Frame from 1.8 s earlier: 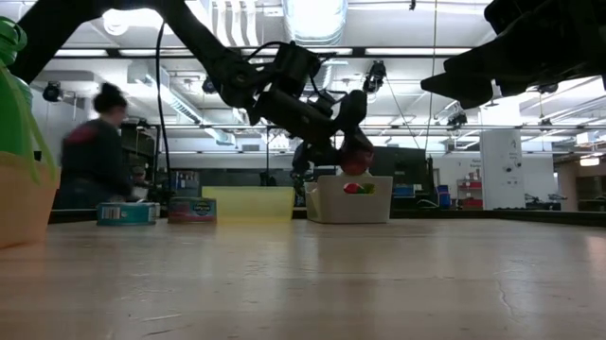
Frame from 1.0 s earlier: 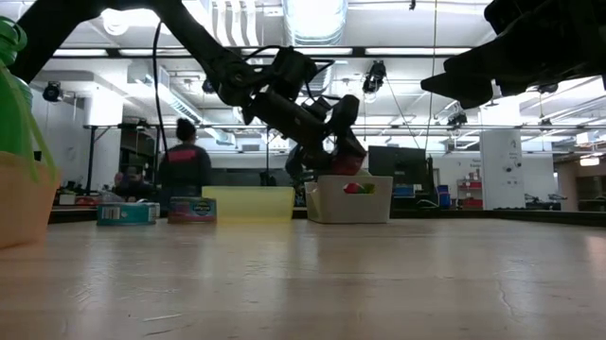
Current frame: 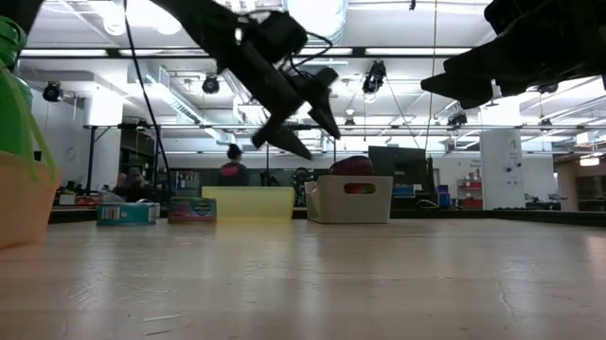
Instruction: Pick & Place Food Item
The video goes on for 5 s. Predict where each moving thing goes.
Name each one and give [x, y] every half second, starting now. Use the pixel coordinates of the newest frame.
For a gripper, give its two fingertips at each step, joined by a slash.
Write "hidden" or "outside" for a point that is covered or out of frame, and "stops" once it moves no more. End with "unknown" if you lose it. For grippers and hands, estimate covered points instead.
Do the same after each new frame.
pink and blue food can: [192, 211] [192, 211] [192, 211] [192, 211] [192, 211] [192, 211] [205, 211] [223, 211] [236, 212] [246, 213] [246, 213]
robot's left gripper: [313, 157]/[341, 137] [254, 133]/[284, 114] [205, 164]/[236, 145] [181, 156]/[213, 143] [189, 185]/[221, 178] [198, 195]/[230, 187] [208, 204]/[240, 196] [231, 207]/[261, 185] [261, 179]/[276, 148] [250, 178]/[271, 156] [251, 177]/[273, 154]

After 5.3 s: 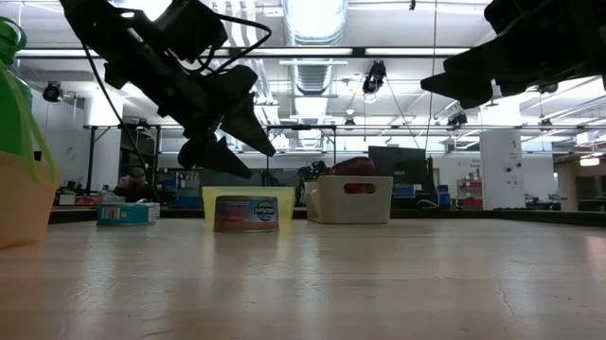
robot's left gripper: [251, 177]/[273, 154] [252, 176]/[273, 154] [257, 171]/[279, 145] [261, 166]/[283, 140] [257, 173]/[282, 139] [231, 196]/[260, 169] [238, 185]/[268, 159] [236, 188]/[265, 161] [234, 190]/[264, 163] stops
robot's right gripper: [443, 66]/[421, 85] [443, 66]/[421, 85] [444, 66]/[421, 84] [441, 54]/[422, 88] [417, 112]/[406, 124] [340, 186]/[345, 181] [317, 209]/[325, 199] [305, 195]/[314, 191] [278, 220]/[287, 215] [269, 228]/[282, 222] [273, 227]/[287, 221]

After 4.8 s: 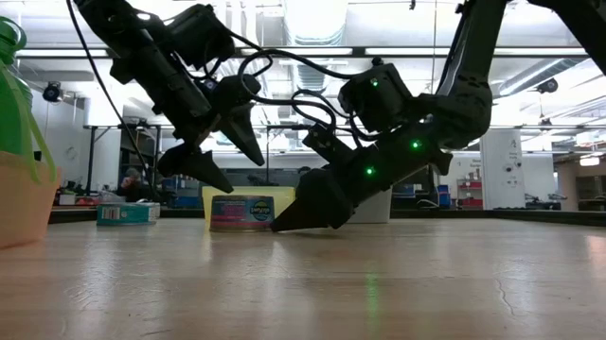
robot's left gripper: [231, 193]/[261, 165] [227, 195]/[257, 169] [224, 197]/[254, 173] [223, 198]/[254, 175] [221, 199]/[252, 177] [224, 198]/[254, 176] [224, 198]/[254, 176] [224, 198]/[254, 176] [235, 187]/[263, 163] [225, 178]/[253, 154] [210, 186]/[241, 168]
robot's right gripper: [273, 228]/[287, 221] [271, 227]/[284, 222] [265, 222]/[277, 218] [264, 221]/[276, 217] [259, 215]/[272, 212] [260, 217]/[273, 213] [258, 195]/[270, 193] [255, 182]/[267, 181] [255, 182]/[267, 181] [257, 187]/[269, 185] [257, 187]/[269, 185]

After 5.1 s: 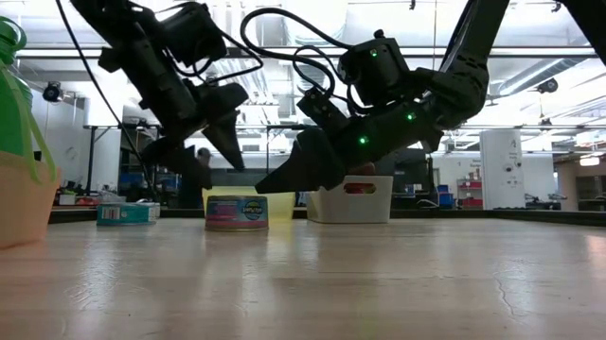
pink and blue food can: [237, 213] [237, 213] [232, 213] [228, 213] [230, 213] [225, 209] [217, 203] [214, 206] [208, 213] [210, 213] [217, 213]
robot's left gripper: [211, 189]/[242, 171] [219, 196]/[250, 177] [216, 203]/[248, 186] [216, 205]/[248, 187] [227, 200]/[259, 177] [227, 200]/[259, 176] [227, 200]/[259, 176] [227, 206]/[259, 184] [229, 204]/[260, 181] [207, 186]/[236, 165] [170, 194]/[199, 167]
robot's right gripper: [257, 188]/[269, 185] [260, 194]/[272, 191] [255, 231]/[268, 223] [250, 231]/[266, 222] [245, 227]/[261, 220] [241, 218]/[257, 213] [234, 191]/[251, 189] [221, 179]/[238, 178] [224, 175]/[245, 172] [242, 185]/[258, 179] [242, 208]/[255, 206]

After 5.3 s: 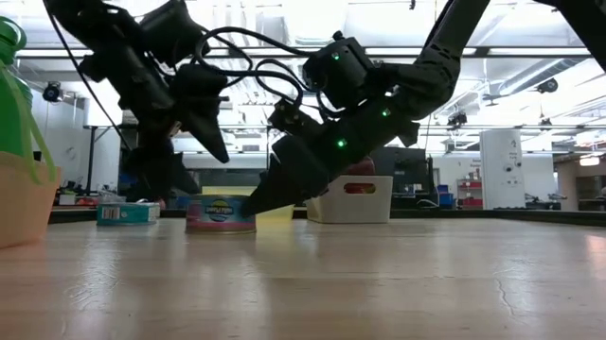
pink and blue food can: [222, 213] [222, 213] [218, 213] [213, 213] [208, 209] [205, 202] [205, 202] [206, 204] [205, 206] [204, 207] [195, 196]
robot's left gripper: [196, 196]/[224, 163] [187, 207]/[217, 177] [198, 207]/[228, 175] [200, 216]/[231, 185] [202, 215]/[232, 183] [203, 214]/[233, 182] [204, 214]/[234, 182] [203, 214]/[231, 186] [206, 208]/[217, 199] [207, 207]/[211, 203] [208, 204]/[212, 201]
robot's right gripper: [241, 209]/[254, 208] [241, 209]/[254, 208] [237, 223]/[251, 219] [231, 226]/[247, 223] [220, 200]/[237, 201] [216, 185]/[233, 187] [219, 187]/[235, 189] [220, 190]/[237, 191] [222, 194]/[237, 195] [223, 195]/[238, 195] [217, 176]/[233, 178]

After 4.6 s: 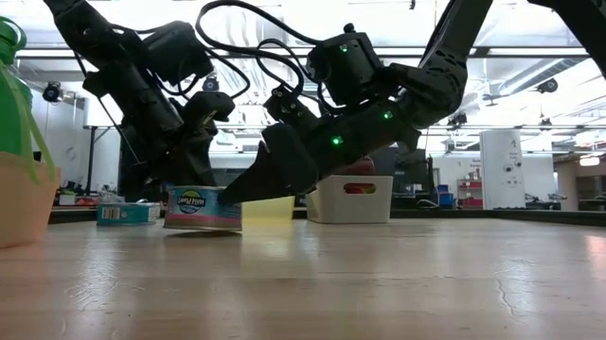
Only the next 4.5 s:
pink and blue food can: [204, 208] [193, 194] [194, 193] [211, 196] [192, 195] [190, 196] stops
robot's left gripper: [207, 207]/[211, 203] [206, 207]/[210, 204] [209, 205]/[213, 202] [209, 205]/[213, 202] [209, 205]/[213, 201] [227, 147]/[230, 142] [233, 78]/[234, 73] [233, 81]/[235, 77] [227, 62]/[228, 59] [227, 68]/[228, 67]
robot's right gripper: [223, 196]/[238, 196] [212, 159]/[228, 164] [209, 149]/[229, 151] [224, 172]/[246, 171] [229, 173]/[250, 171] [238, 175]/[257, 171] [298, 125]/[306, 132] [379, 103]/[379, 118] [407, 98]/[406, 111] [408, 110]/[408, 118]

